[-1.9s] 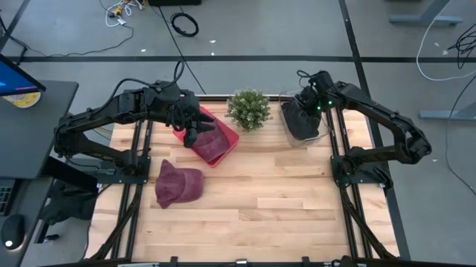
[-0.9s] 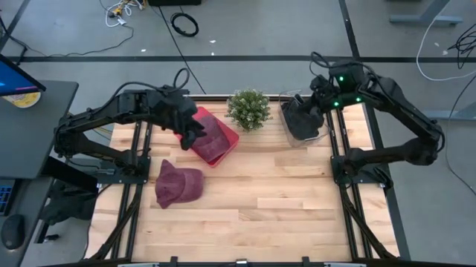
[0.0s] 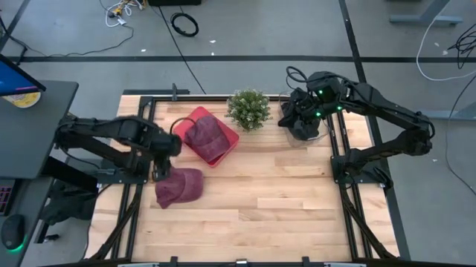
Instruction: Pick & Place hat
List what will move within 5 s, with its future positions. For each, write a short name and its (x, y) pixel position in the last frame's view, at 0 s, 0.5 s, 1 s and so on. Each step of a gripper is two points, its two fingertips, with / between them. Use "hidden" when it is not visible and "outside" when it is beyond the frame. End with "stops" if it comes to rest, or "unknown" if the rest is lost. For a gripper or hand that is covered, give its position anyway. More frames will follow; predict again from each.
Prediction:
maroon baseball cap: (178, 184) (178, 184) (178, 184) (178, 184) (182, 179) (194, 180) (201, 172) (206, 159) (210, 145) (216, 157) (218, 163)
robot's left gripper: (168, 157)/(169, 167) (159, 163)/(162, 176) (160, 172)/(161, 185) (165, 178)/(164, 191) (168, 176)/(169, 183) (184, 187)/(184, 187) (188, 155)/(188, 155) (195, 146)/(195, 146) (201, 135)/(201, 135) (210, 154)/(210, 154) (214, 154)/(214, 154)
robot's right gripper: (279, 126)/(279, 124) (278, 125)/(278, 123) (276, 123)/(276, 121) (275, 121)/(275, 120) (275, 121)/(275, 120) (275, 121)/(275, 120) (275, 124)/(275, 123) (263, 122)/(264, 121) (246, 133)/(248, 132) (248, 127)/(244, 120) (251, 130)/(245, 122)

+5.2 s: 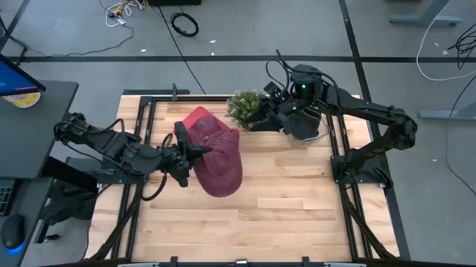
maroon baseball cap: (218, 162) (221, 152) (220, 143) (215, 138) (210, 134) (207, 134) (206, 134) (206, 135) stops
robot's left gripper: (212, 150)/(212, 150) (213, 136)/(213, 136) (213, 128)/(213, 128) (207, 124)/(207, 125) (202, 123)/(202, 123) (195, 125)/(196, 125) (195, 127)/(195, 127) (193, 126)/(194, 129) (196, 121)/(201, 132) (193, 124)/(198, 135) (197, 129)/(200, 141)

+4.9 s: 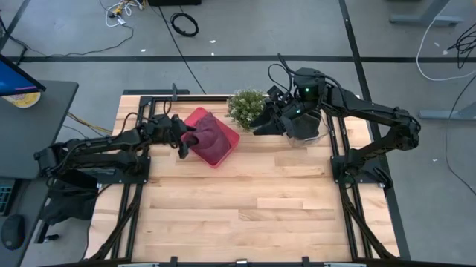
robot's left gripper: (197, 130)/(200, 142) (193, 129)/(196, 141) (191, 137)/(191, 144) (182, 150)/(182, 151) (165, 144)/(165, 144) (172, 144)/(172, 144) (180, 145)/(180, 145) (185, 150)/(185, 150) (186, 160)/(186, 160) stops
robot's right gripper: (254, 134)/(250, 127) (254, 135)/(251, 128) (253, 133)/(250, 126) (253, 133)/(250, 126) (253, 133)/(250, 126) (252, 132)/(250, 126) (252, 132)/(250, 125) (253, 132)/(250, 126) (253, 132)/(251, 126) (259, 132)/(256, 127) (273, 136)/(273, 135)

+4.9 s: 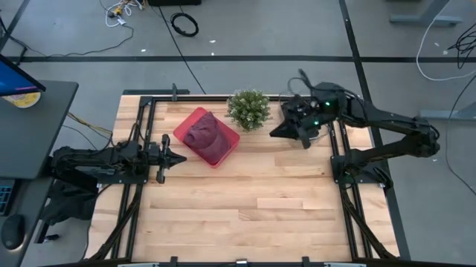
robot's right gripper: (270, 136)/(270, 135) (296, 146)/(296, 146) (322, 146)/(321, 146) (325, 148)/(325, 148) (317, 149)/(317, 149) (309, 151)/(309, 151) (312, 157)/(311, 157) (300, 154)/(300, 154) stops

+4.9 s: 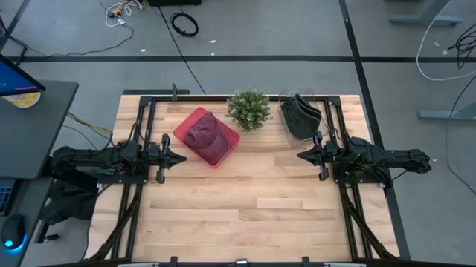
black computer mouse: (13, 232) (13, 232) (13, 232) (12, 233) (4, 238) (5, 234) stops

